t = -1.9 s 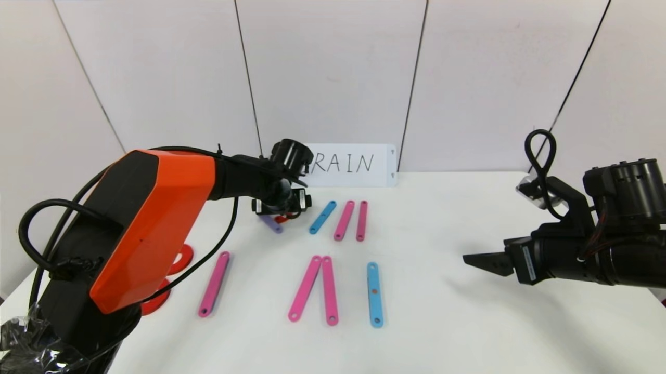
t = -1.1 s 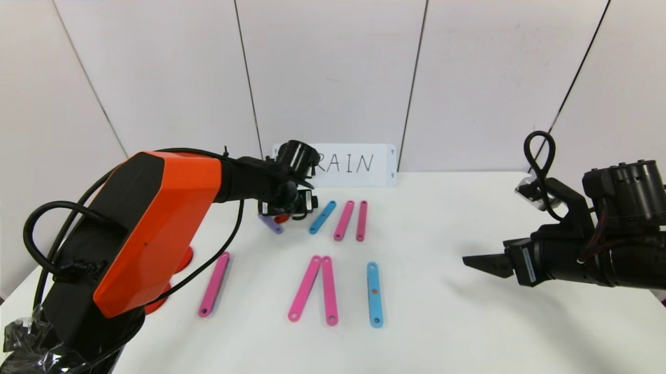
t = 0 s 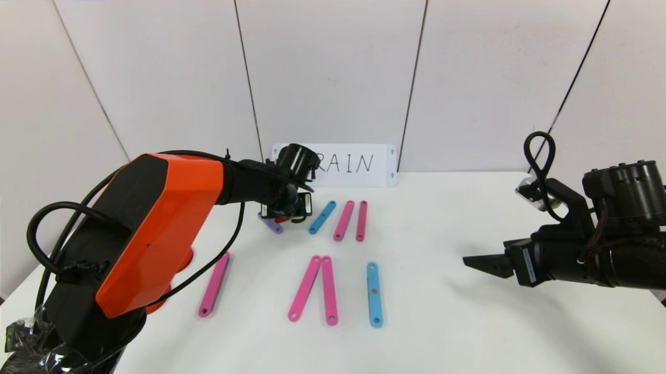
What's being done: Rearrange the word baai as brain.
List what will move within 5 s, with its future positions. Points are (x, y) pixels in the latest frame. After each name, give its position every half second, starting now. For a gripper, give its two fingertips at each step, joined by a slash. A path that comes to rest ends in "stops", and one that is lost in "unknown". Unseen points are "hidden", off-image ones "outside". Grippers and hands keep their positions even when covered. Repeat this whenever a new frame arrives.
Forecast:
red curved piece: (285, 212) (285, 211) (281, 202) (268, 219) (255, 237) (246, 252) (243, 260) (241, 264) stops
robot's left gripper: (287, 210)/(292, 210) (287, 210)/(292, 209) (284, 197)/(290, 197) (270, 203)/(276, 203) (255, 227)/(263, 228) (248, 249)/(255, 249) (246, 256)/(253, 256) (244, 259)/(252, 260) (240, 261)/(254, 261) (228, 257)/(272, 259) (235, 236)/(281, 234)

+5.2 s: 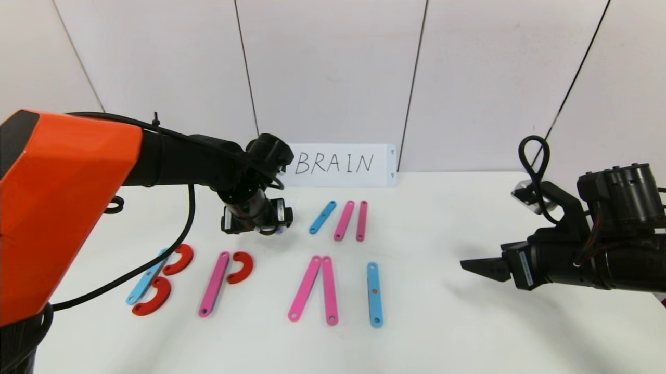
short purple strip: (271, 222) (271, 222) (270, 222) (266, 224) (262, 226) (243, 229) (224, 233) (229, 263) (232, 284) (234, 298) (232, 307)
robot's left gripper: (239, 230)/(284, 224) (241, 223)/(282, 213) (243, 224)/(279, 215) (257, 222)/(266, 219) (260, 220)/(265, 219) (241, 213)/(247, 211) (220, 226)/(227, 223) (225, 256)/(232, 252) (227, 277)/(234, 273) (228, 291)/(235, 287) (225, 298)/(232, 295)

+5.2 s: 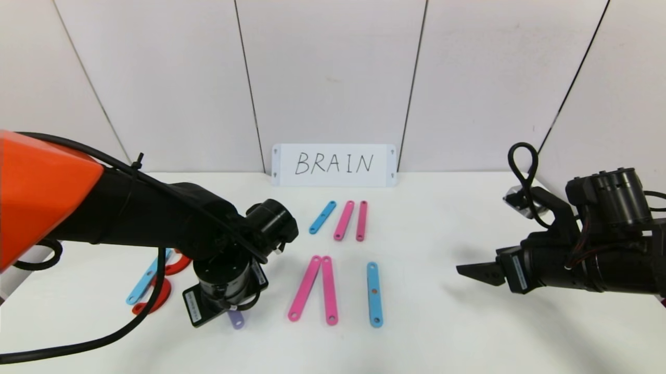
robot's left gripper: (225, 300)/(233, 296) (229, 298)/(236, 294) (229, 296)/(236, 292) (232, 294)/(239, 290) (218, 302)/(254, 283) (215, 301)/(267, 275) (212, 283)/(270, 266) (191, 257)/(244, 250) (171, 259)/(211, 260) (163, 251)/(202, 248) (159, 245)/(198, 239)
robot's right gripper: (464, 267)/(502, 252) (464, 267)/(501, 253) (464, 268)/(501, 253) (463, 268)/(501, 254) (463, 268)/(501, 254) (463, 269)/(501, 254) (462, 263)/(500, 249) (461, 259)/(498, 245) (457, 229)/(498, 218) (412, 200)/(458, 191) (353, 186)/(397, 178)

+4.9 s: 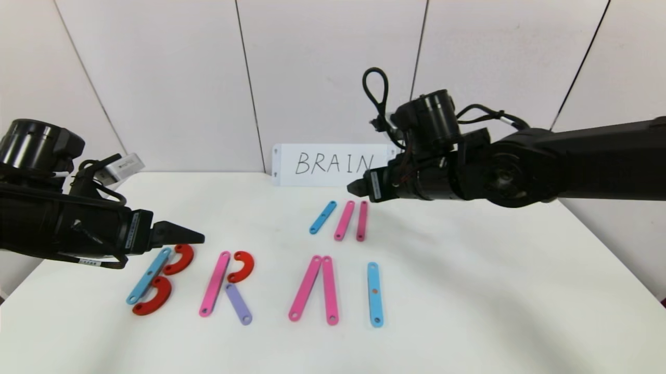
wide pink strip: (344, 220) (344, 220) (344, 220) (344, 220) (344, 220) (344, 220) (344, 220) (344, 220) (347, 221) (350, 215) (367, 212)
robot's left gripper: (159, 244)/(197, 239) (160, 246)/(198, 240) (160, 248)/(199, 242) (162, 250)/(200, 244) (163, 253)/(202, 247) (165, 255)/(203, 249) (166, 256)/(204, 250) (167, 258)/(205, 252) stops
robot's right gripper: (358, 187)/(403, 178) (341, 197)/(382, 190) (337, 208)/(377, 202) (325, 216)/(364, 209) (321, 221)/(360, 214) (319, 225)/(358, 217) (326, 224)/(364, 218) (331, 221)/(366, 216) (344, 220)/(353, 219) (348, 216)/(354, 215) (362, 202)/(369, 202)

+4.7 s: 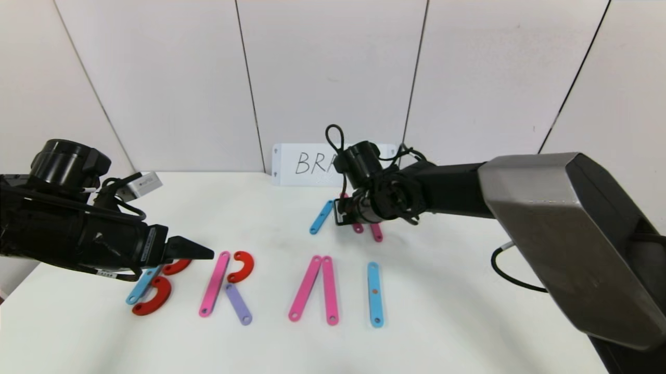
wide pink strip: (352, 212) (375, 212) (413, 248) (414, 264) (414, 278) (414, 281) stops
robot's right gripper: (351, 211)/(357, 210) (373, 209)/(380, 209) (413, 246)/(420, 246) (412, 262)/(420, 262) (413, 276)/(420, 276) (407, 279)/(424, 279) (392, 270)/(440, 270) (381, 219)/(432, 221) (353, 182)/(400, 182) (332, 192)/(374, 189) (319, 196)/(359, 192)

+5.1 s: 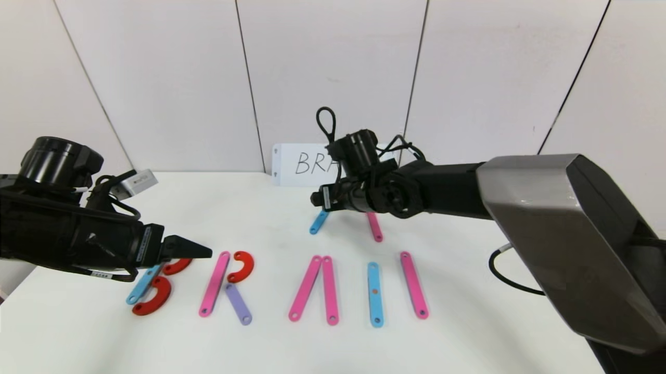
blue strip: (323, 217) (323, 217) (323, 217) (323, 217) (323, 216) (323, 214) (327, 205) (347, 194) (387, 211) (425, 243) (447, 262)
robot's right gripper: (317, 196)/(356, 191) (307, 207)/(344, 200) (307, 214)/(344, 207) (312, 216)/(340, 211) (324, 214)/(329, 213) (324, 214)/(329, 213) (327, 204)/(332, 203) (342, 184)/(347, 183) (397, 210)/(402, 208) (441, 247)/(446, 244) (453, 267)/(457, 264)

